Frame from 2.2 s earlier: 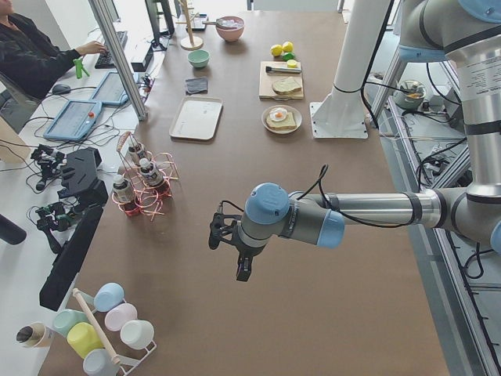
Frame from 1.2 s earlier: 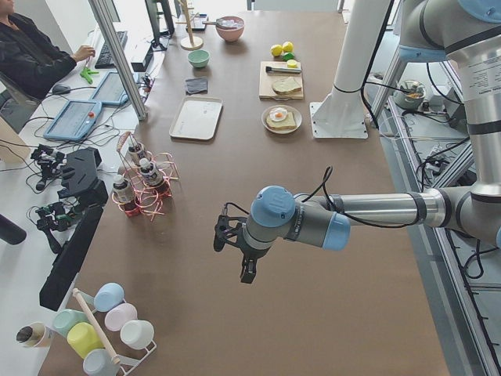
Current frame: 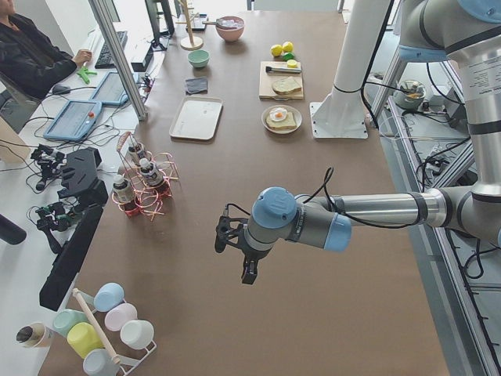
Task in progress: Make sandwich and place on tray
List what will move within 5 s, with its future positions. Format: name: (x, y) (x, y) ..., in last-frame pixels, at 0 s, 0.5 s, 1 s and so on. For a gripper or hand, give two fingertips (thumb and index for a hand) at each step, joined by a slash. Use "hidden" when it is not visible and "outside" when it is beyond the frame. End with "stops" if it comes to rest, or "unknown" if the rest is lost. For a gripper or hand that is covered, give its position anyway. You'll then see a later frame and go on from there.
robot's left gripper: (245, 277)/(249, 247) (245, 276)/(249, 247) (245, 276)/(248, 247) (243, 274)/(246, 245) (242, 272)/(245, 243) (242, 272)/(245, 242) (241, 270)/(245, 241) (236, 252)/(239, 224) (225, 208)/(227, 183) (225, 172)/(223, 150) (230, 158)/(227, 138)
robot's right gripper: (254, 1)/outside (254, 1)/outside (253, 1)/outside (254, 0)/outside (254, 0)/outside outside outside outside (246, 4)/outside (239, 18)/(237, 12) (244, 33)/(243, 29)

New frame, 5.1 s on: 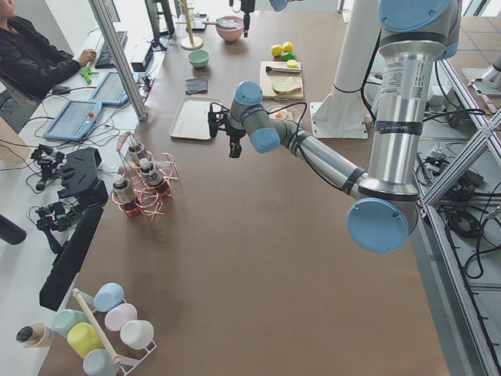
plain bread slice: (287, 85) (287, 85) (287, 85) (287, 85) (287, 85) (287, 85) (287, 85) (285, 85) (284, 84) (279, 81) (271, 77)
robot's right gripper: (246, 37)/(245, 32) (256, 57)/(255, 52) (270, 72)/(266, 67) (276, 81)/(271, 75) (277, 84)/(272, 78) (279, 83)/(275, 77) (279, 83)/(277, 80) (280, 83)/(278, 81) (279, 82)/(278, 82) (273, 72)/(273, 72) (265, 68)/(265, 68)

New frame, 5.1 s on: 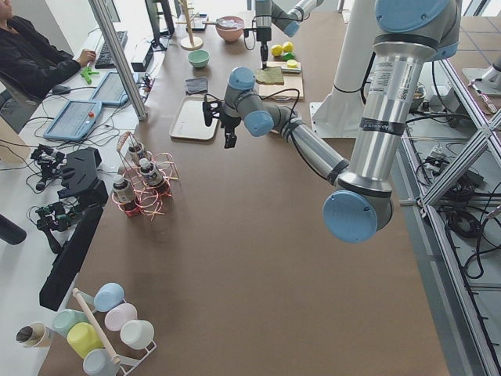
plain bread slice: (269, 76) (276, 95) (282, 109) hidden hidden hidden hidden (279, 116) stops
robot's left gripper: (226, 148)/(223, 129) (226, 148)/(223, 130) (226, 149)/(223, 131) (226, 150)/(222, 131) (224, 147)/(221, 129) (235, 138)/(231, 120) (261, 130)/(257, 114) (277, 134)/(273, 120) (284, 138)/(281, 127) stops
robot's right gripper: (264, 71)/(264, 70) (274, 92)/(273, 92) (277, 105)/(276, 105) (275, 108)/(274, 107) (265, 98)/(264, 96) (245, 73)/(246, 71) (237, 52)/(238, 50) (236, 46)/(238, 45) stops

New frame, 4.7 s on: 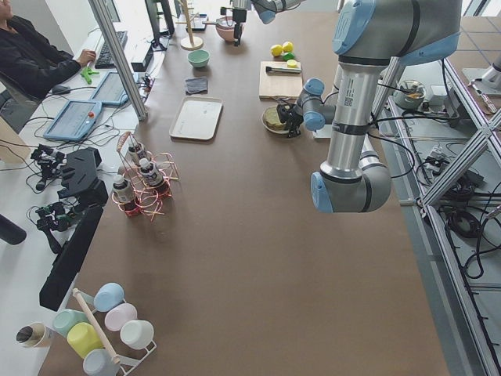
plain bread slice: (279, 116) (277, 112) (274, 108) (248, 107) (221, 105) (195, 104) (195, 108) (196, 112) stops
round white plate: (282, 119) (279, 115) (276, 111) (250, 110) (223, 109) (197, 107) (197, 111) (197, 115) stops
bread slice with fried egg: (280, 119) (278, 115) (276, 111) (249, 110) (222, 109) (196, 107) (196, 111) (196, 115) stops
robot's left gripper: (287, 138)/(285, 130) (285, 133)/(284, 130) (281, 125)/(281, 124) (259, 115)/(259, 115) (229, 115)/(228, 114) (209, 120)/(209, 119) (206, 125)/(206, 125) (208, 127)/(205, 123) (206, 127)/(198, 114) (219, 131)/(212, 116) (213, 146)/(210, 129)
robot's right gripper: (236, 46)/(238, 45) (236, 47)/(238, 45) (236, 47)/(238, 45) (236, 46)/(238, 44) (236, 46)/(238, 44) (236, 47)/(238, 45) (236, 48)/(238, 46) (236, 48)/(238, 46) (236, 47)/(238, 45) (231, 40)/(234, 37) (229, 26)/(229, 20)

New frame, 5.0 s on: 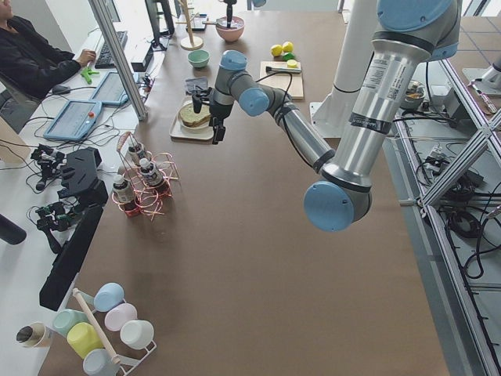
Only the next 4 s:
human hand on the right: (92, 52)/(95, 55) (92, 52)/(95, 55) (92, 52)/(95, 55) (92, 52)/(95, 55) (92, 52)/(95, 55) (93, 48)/(98, 49) (96, 43)/(103, 41) stops
robot's left gripper: (214, 144)/(211, 128) (192, 176)/(197, 158) (204, 226)/(209, 199) (221, 258)/(224, 228) (225, 263)/(228, 234) (228, 264)/(231, 235) (227, 263)/(231, 234) (224, 261)/(228, 231) (222, 259)/(226, 229)
robot's right gripper: (229, 28)/(229, 21) (234, 11)/(231, 2) (242, 3)/outside (248, 3)/outside stops

